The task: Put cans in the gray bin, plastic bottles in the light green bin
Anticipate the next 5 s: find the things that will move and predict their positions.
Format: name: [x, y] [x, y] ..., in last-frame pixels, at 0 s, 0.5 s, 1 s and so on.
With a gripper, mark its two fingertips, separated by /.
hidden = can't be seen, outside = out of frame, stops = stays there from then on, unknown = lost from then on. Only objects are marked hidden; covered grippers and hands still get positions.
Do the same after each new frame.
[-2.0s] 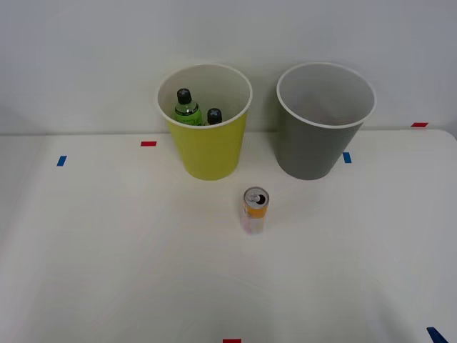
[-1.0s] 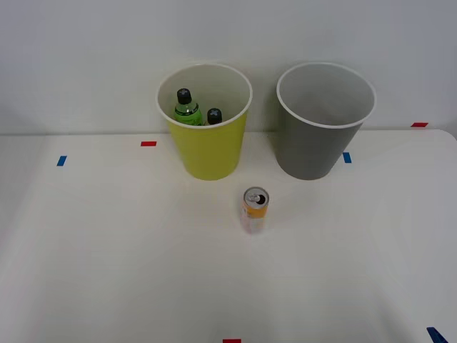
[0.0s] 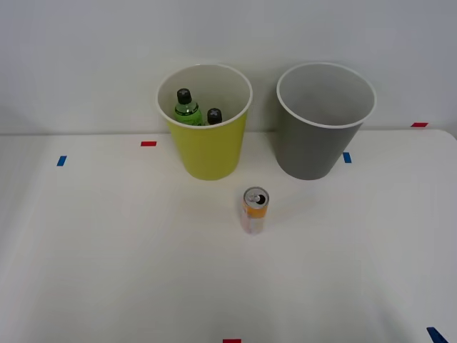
robot's right gripper: outside/[429, 335] outside/[429, 335] outside/[424, 330] [331, 338]/[386, 316] [283, 280]/[335, 264] [261, 245]/[310, 234] [244, 225]/[289, 213] [232, 211]/[275, 199] [227, 201]/[269, 189] [230, 202]/[272, 187] [231, 203]/[272, 187]

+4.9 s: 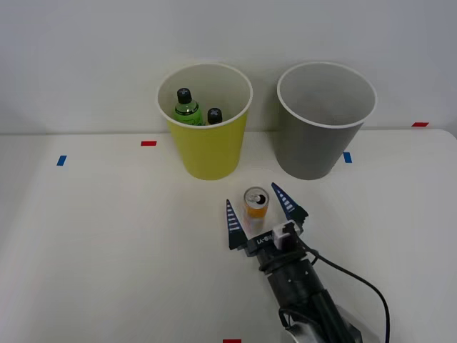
orange and pink drink can: [255, 210] [255, 210] [260, 209] [269, 195] [277, 181] [296, 131] [317, 77] [332, 34] [331, 42] [330, 45] [297, 121]
robot's right gripper: [231, 203]/[272, 187] [235, 202]/[271, 188] [253, 197]/[257, 195] [261, 198]/[262, 198] [268, 172]/[269, 172] [326, 103]/[327, 103] [338, 30]/[339, 31] [330, 20]/[331, 20] [328, 29]/[328, 29] [324, 28]/[335, 27] [307, 26]/[351, 24]

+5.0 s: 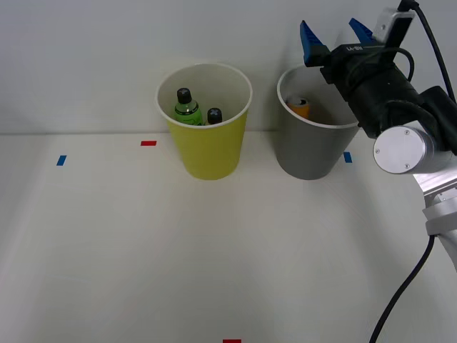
orange and pink drink can: [297, 121] [297, 126] [297, 130] stops
robot's right gripper: [307, 26]/[351, 24] [308, 24]/[353, 22] [323, 43]/[371, 35] [362, 85]/[413, 81] [389, 146]/[450, 141] [391, 172]/outside [393, 187]/outside [403, 204]/outside [391, 207]/[443, 222] [387, 236]/[435, 252] [384, 244]/[423, 258]

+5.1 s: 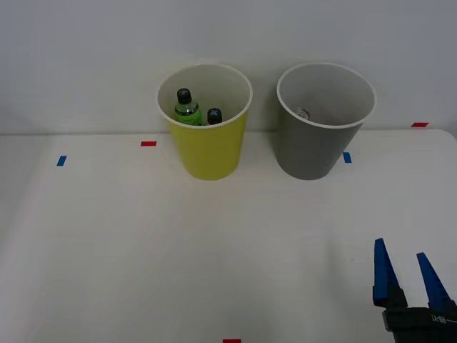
robot's right gripper: [380, 245]/[417, 258] [364, 256]/[396, 266] [346, 270]/[390, 264] [334, 280]/[377, 272] [330, 292]/[382, 275] [331, 297]/[385, 279] [343, 304]/[399, 289] [369, 319]/[429, 318] [382, 319]/[449, 321] [382, 316]/[446, 313] [374, 315]/[433, 304]

